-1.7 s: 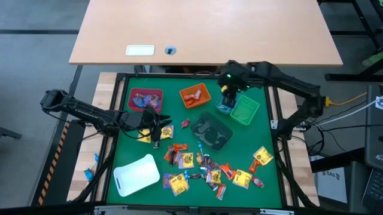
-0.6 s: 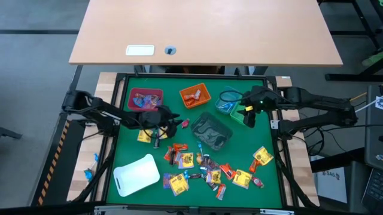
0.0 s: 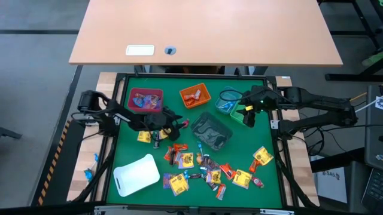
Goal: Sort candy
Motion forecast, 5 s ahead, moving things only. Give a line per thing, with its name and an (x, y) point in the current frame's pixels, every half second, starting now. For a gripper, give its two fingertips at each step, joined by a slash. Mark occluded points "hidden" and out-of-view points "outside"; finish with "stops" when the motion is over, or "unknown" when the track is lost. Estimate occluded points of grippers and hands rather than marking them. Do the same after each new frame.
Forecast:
pink wrapped candy: (185, 124) (185, 124) (185, 123) (186, 122) (186, 116) (187, 112) (189, 113) (189, 113) (189, 114) (189, 114) (192, 114)
robot's left gripper: (183, 118)/(186, 125) (186, 121)/(188, 127) (185, 122)/(186, 127) (185, 122)/(187, 125) (184, 116)/(185, 119) (188, 112)/(189, 115) stops
robot's right gripper: (236, 111)/(238, 104) (236, 111)/(238, 104) (236, 111)/(238, 104) (236, 111)/(238, 104) (233, 109)/(235, 103) (213, 108)/(213, 100) (197, 115)/(195, 108) (191, 117)/(188, 110) (190, 117)/(187, 111) (189, 116)/(188, 112) (191, 116)/(189, 113)

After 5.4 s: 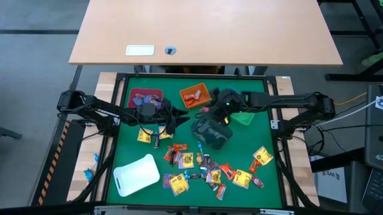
pink wrapped candy: (205, 109) hidden hidden hidden hidden hidden hidden hidden hidden hidden (244, 106)
yellow and purple candy packet: (166, 132) (166, 132) (166, 132) (166, 132) (166, 132) (166, 132) (169, 133) (178, 137) (188, 136) (197, 132) (205, 127)
robot's left gripper: (188, 113)/(190, 118) (188, 113)/(190, 118) (188, 113)/(190, 119) (188, 118)/(189, 124) (177, 132)/(177, 139) (167, 132)/(167, 139) (168, 135)/(168, 137) (179, 137)/(179, 137) (192, 135)/(192, 135) (205, 132)/(205, 132) (206, 126)/(206, 129)
robot's right gripper: (208, 110)/(206, 106) (241, 117)/(240, 113) (249, 115)/(248, 111) (247, 115)/(246, 108) (247, 116)/(246, 107) (247, 116)/(246, 107) (248, 116)/(247, 107) (247, 121)/(247, 112) (248, 133)/(248, 125) (251, 148)/(250, 139) (258, 151)/(260, 143)

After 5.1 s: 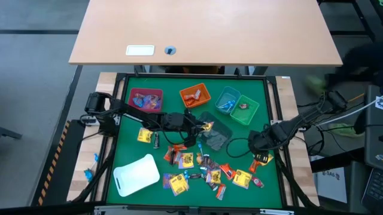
yellow candy packet: (263, 156) (263, 156) (263, 156) (263, 156) (263, 156) (263, 157) (263, 157) hidden hidden (216, 124) (214, 125)
robot's left gripper: (205, 125)/(206, 129) (205, 125)/(206, 129) (206, 126)/(207, 131) (204, 123)/(205, 131) (204, 123)/(205, 131) (204, 123)/(205, 131) (204, 122)/(205, 131) (195, 120)/(196, 129) (175, 125)/(176, 134) (154, 130)/(158, 138) (148, 130)/(153, 137)
robot's right gripper: (259, 152)/(261, 143) (260, 154)/(263, 147) (261, 155)/(264, 147) (261, 155)/(264, 147) (261, 154)/(263, 146) (258, 156)/(261, 148) (260, 153)/(260, 152) (255, 150)/(255, 150) (230, 136)/(230, 136) (214, 122)/(214, 122) (213, 123)/(213, 123)

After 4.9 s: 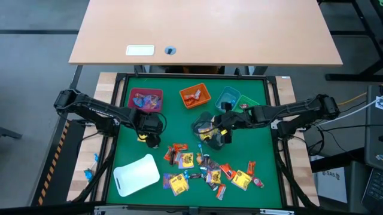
yellow candy packet: (214, 123) (212, 131) stops
yellow candy packet: (145, 136) (145, 136) (145, 136) (145, 136) (146, 136) (152, 134) (174, 125) (194, 122) (202, 127) stops
robot's left gripper: (148, 130)/(153, 137) (143, 129)/(149, 135) (140, 130)/(147, 135) (142, 133)/(149, 136) (146, 134)/(150, 136) (151, 135)/(151, 136) (171, 127)/(171, 127) (199, 120)/(199, 120) (203, 126)/(203, 127) (203, 126)/(205, 130) (203, 126)/(205, 130)
robot's right gripper: (213, 123)/(213, 123) (213, 123)/(213, 118) (216, 123)/(217, 117) (216, 123)/(217, 117) (216, 123)/(217, 117) (217, 123)/(217, 117) (228, 124)/(228, 118) (238, 132)/(238, 126) (242, 145)/(242, 139) (253, 157)/(252, 151) (254, 160)/(253, 154)

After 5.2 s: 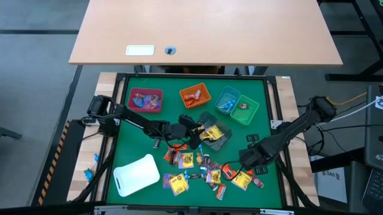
orange wrapped candy: (251, 168) (251, 168) hidden hidden hidden hidden hidden hidden hidden (197, 98) (193, 99)
robot's left gripper: (203, 126)/(205, 130) (203, 126)/(205, 130) (203, 126)/(205, 130) (203, 126)/(205, 130) (203, 126)/(205, 130) (203, 126)/(205, 130) (202, 122)/(203, 127) (188, 119)/(189, 124) (178, 126)/(179, 131) (177, 126)/(179, 131) (166, 128)/(168, 132)
robot's right gripper: (253, 159)/(251, 153) (253, 164)/(249, 159) (252, 172)/(248, 168) (254, 170)/(249, 166) (253, 169)/(249, 165) (252, 169)/(249, 166) (242, 163)/(240, 160) (221, 134)/(220, 131) (206, 105)/(206, 102) (198, 97)/(198, 93) (199, 95)/(200, 86)

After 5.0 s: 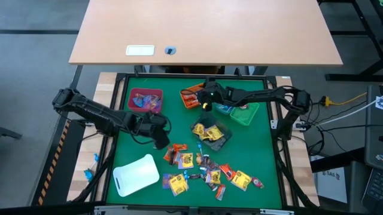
dark brown candy bar: (157, 142) (157, 142) (157, 142) (157, 142) (157, 142) (157, 144) (159, 146) (146, 165) (138, 173) hidden hidden
robot's left gripper: (166, 128)/(168, 132) (155, 128)/(159, 130) (157, 134)/(161, 136) (158, 136)/(162, 139) (159, 138)/(160, 139) (165, 138)/(166, 139) (165, 146)/(165, 147) (151, 163)/(151, 164) (144, 168)/(145, 170) (152, 163)/(156, 168) (178, 165)/(180, 171)
robot's right gripper: (199, 95)/(200, 86) (199, 95)/(200, 86) (199, 95)/(200, 86) (199, 95)/(200, 86) (201, 91)/(203, 83) (212, 93)/(214, 84) (224, 108)/(225, 98) (229, 110)/(230, 100) stops

